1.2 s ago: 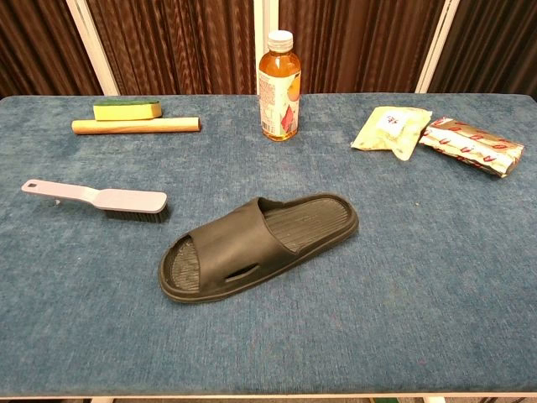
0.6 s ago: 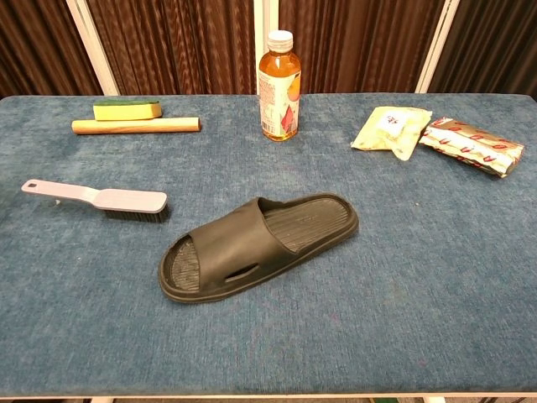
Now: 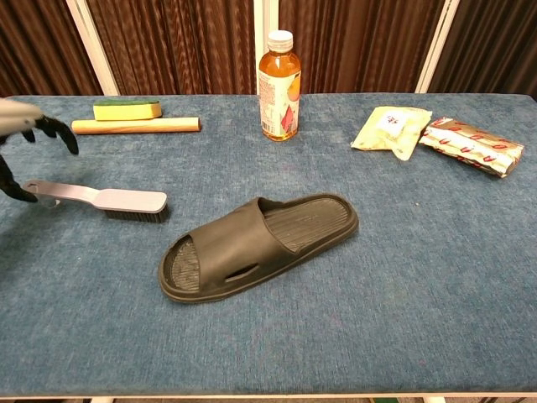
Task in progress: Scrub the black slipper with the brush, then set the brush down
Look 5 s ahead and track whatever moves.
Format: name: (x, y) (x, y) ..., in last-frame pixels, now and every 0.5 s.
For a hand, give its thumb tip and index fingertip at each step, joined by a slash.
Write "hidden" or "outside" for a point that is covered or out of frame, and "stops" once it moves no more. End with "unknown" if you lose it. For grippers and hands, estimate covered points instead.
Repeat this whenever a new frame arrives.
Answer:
lilac scrub brush: (102, 201) (102, 201) (102, 201) (100, 201) (100, 201) (109, 174) (135, 170) (164, 193) (179, 214) stops
left robot hand: (36, 200)/(76, 153) (52, 220)/(75, 187) (57, 223)/(70, 192) (69, 222)/(79, 194) (85, 210)/(90, 194) (97, 186)/(101, 171) (117, 184)/(129, 164) (141, 203)/(159, 181) (154, 220)/(174, 197) (151, 224)/(171, 200) (154, 219)/(175, 196)
right robot hand: outside outside outside outside outside outside outside outside (395, 238)/(325, 174) (337, 236)/(282, 198) (340, 235)/(285, 198)

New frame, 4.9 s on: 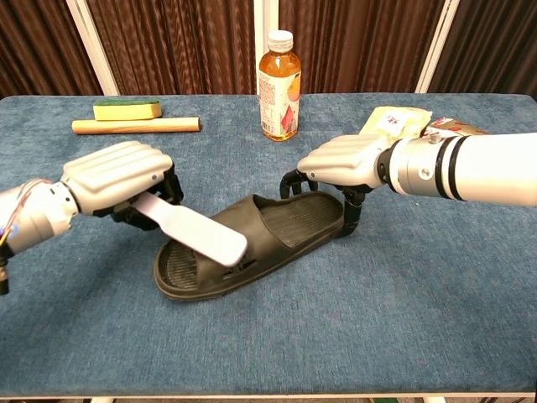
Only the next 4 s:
lilac scrub brush: (180, 224) (166, 212) (169, 203) (185, 186) (178, 234) (196, 178) (178, 167) (188, 176) (195, 183)
black slipper: (249, 245) (249, 245) (247, 245) (246, 245) (246, 246) (245, 247) (243, 254) stops
left robot hand: (154, 226)/(177, 202) (144, 213)/(166, 191) (146, 204)/(166, 184) (162, 189)/(174, 170) (153, 231)/(174, 212) (173, 180)/(185, 160) (155, 170)/(164, 149) (162, 171)/(168, 122) outside
right robot hand: (340, 235)/(284, 197) (340, 236)/(285, 198) (338, 237)/(283, 199) (336, 238)/(282, 200) (337, 239)/(282, 201) (336, 240)/(281, 201) (350, 215)/(280, 155) (417, 171)/(346, 93) outside

